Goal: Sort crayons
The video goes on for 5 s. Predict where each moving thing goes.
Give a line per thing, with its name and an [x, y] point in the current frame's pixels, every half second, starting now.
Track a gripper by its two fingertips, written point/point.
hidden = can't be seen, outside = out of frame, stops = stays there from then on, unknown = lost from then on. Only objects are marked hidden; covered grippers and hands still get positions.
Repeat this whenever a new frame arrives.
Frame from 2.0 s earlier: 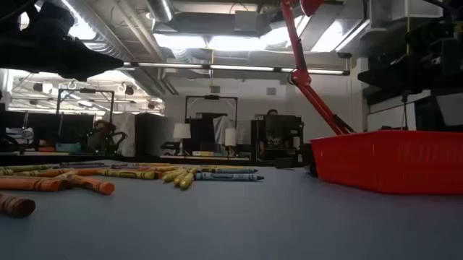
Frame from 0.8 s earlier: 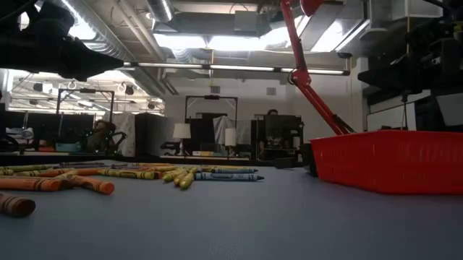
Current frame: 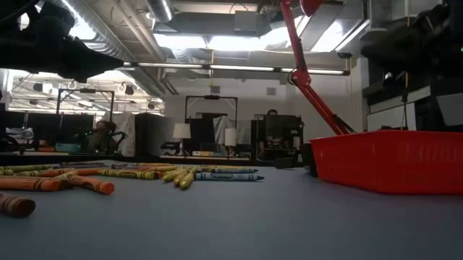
blue crayon: [230, 171] [230, 171] [230, 171] [230, 171] [230, 171] [231, 171] [232, 171] [235, 158] [273, 109] [353, 105] hidden
robot's right gripper: [364, 51]/[364, 51] [374, 7]/[362, 25] [291, 36]/[289, 49] [228, 104]/[230, 109] [225, 151]/[227, 153] [232, 176]/[234, 175] [234, 176]/[234, 176] [236, 166]/[237, 166] [270, 104]/[270, 105] [361, 107]/[361, 107] [401, 128]/[400, 128]

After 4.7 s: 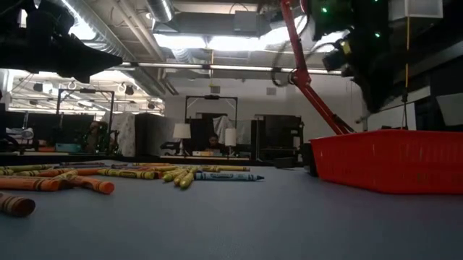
yellow crayon: [28, 168] [28, 168] [28, 168] [28, 168] [28, 168] [28, 168] [28, 168] [28, 168] [28, 168] [28, 168] [92, 127]
robot's left gripper: [122, 62]/[122, 62] [121, 60]/[121, 60] [120, 67]/[117, 61] [122, 45]/[118, 38] [127, 63]/[125, 58] [55, 125]/[58, 123] [33, 156]/[38, 155] [28, 171]/[33, 172] [27, 175]/[30, 175] [29, 175]/[29, 175] [72, 144]/[72, 144]
robot's right gripper: [380, 115]/[378, 114] [413, 134]/[411, 134] [413, 137]/[407, 134] [414, 138]/[406, 134] [414, 138]/[406, 134] [414, 138]/[405, 134] [414, 138]/[405, 134] [410, 139]/[402, 134] [411, 133]/[403, 129] [410, 111]/[404, 109] [413, 102]/[409, 102]

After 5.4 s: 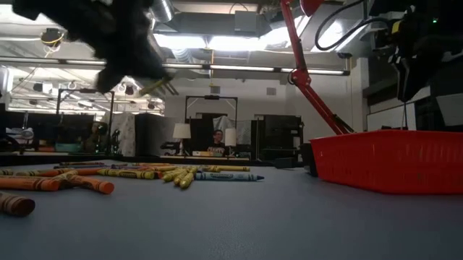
yellow crayon: [156, 85] [222, 90] [288, 96] hidden hidden hidden hidden hidden hidden hidden hidden
robot's left gripper: [173, 79]/[174, 78] [240, 51]/[240, 51] [301, 78]/[302, 77] [322, 107]/[322, 106] [320, 118]/[325, 115] [316, 88]/[321, 86] [259, 42]/[261, 39] [247, 10]/[248, 4] [204, 18]/[204, 9] [195, 0]/outside outside
robot's right gripper: [410, 101]/[405, 101] [410, 101]/[405, 101] [410, 101]/[406, 101] [410, 101]/[406, 101] [411, 101]/[406, 101] [368, 69]/[363, 77] [331, 44]/[326, 56] [291, 58]/[285, 69] [260, 136]/[257, 140] [234, 164]/[233, 165] [239, 188]/[239, 187]

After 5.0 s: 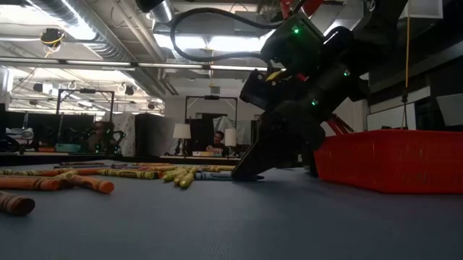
blue crayon: [229, 177] [229, 177] [244, 162] [290, 96] [357, 92] [391, 106] [386, 103] [391, 104] hidden hidden hidden
robot's left gripper: outside outside outside outside outside outside [199, 1]/outside [199, 1]/outside [200, 11]/[201, 1] [197, 85]/[202, 78] [185, 153]/[196, 148]
robot's right gripper: [239, 188]/[239, 187] [238, 188]/[238, 187] [250, 163]/[249, 163] [298, 98]/[297, 99] [362, 94]/[362, 93] [392, 108]/[391, 108] [390, 106]/[390, 105] [398, 106]/[397, 105] [399, 108]/[395, 104] [401, 109]/[396, 105] [405, 110]/[400, 107]

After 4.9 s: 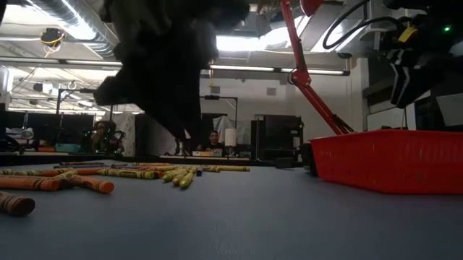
yellow crayon: [187, 181] [186, 181] [191, 180] [205, 180] [267, 149] [299, 97] [324, 40] hidden hidden hidden [422, 75]
robot's left gripper: [184, 143]/[194, 138] [178, 186]/[190, 182] [187, 186]/[199, 183] [193, 185]/[196, 184] [252, 161]/[253, 161] [323, 94]/[323, 94] [337, 32]/[338, 32] [339, 25]/[339, 24] [339, 22]/[339, 21] [337, 25]/[341, 20] [334, 52]/[341, 44]
robot's right gripper: [403, 109]/[398, 105] [410, 111]/[404, 108] [410, 111]/[404, 108] [417, 113]/[410, 111] [419, 113]/[411, 111] [395, 81]/[389, 83] [358, 28]/[351, 40] outside/[332, 11] [326, 8]/[321, 19] [329, 16]/[327, 20] [400, 79]/[396, 81]

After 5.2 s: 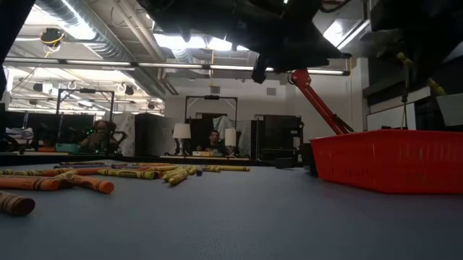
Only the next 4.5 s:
yellow crayon: [173, 176] [173, 176] [173, 176] [173, 176] [172, 175] [170, 175] [169, 175] [165, 174] [157, 174] [208, 145]
robot's left gripper: [331, 61]/[338, 54] [289, 81]/[295, 76] [224, 126]/[230, 123] [192, 145]/[199, 145] [180, 166]/[188, 167] [176, 174]/[184, 175] [170, 177]/[179, 178] [165, 180]/[174, 180] [170, 179]/[172, 179] [222, 150]/[223, 150]
robot's right gripper: [421, 87]/[418, 89] [429, 89]/[422, 91] [432, 88]/[420, 93] [431, 87]/[418, 92] [429, 87]/[417, 92] [428, 87]/[416, 92] [428, 87]/[416, 92] [428, 87]/[416, 92] [428, 87]/[416, 92] [412, 81]/[401, 87]

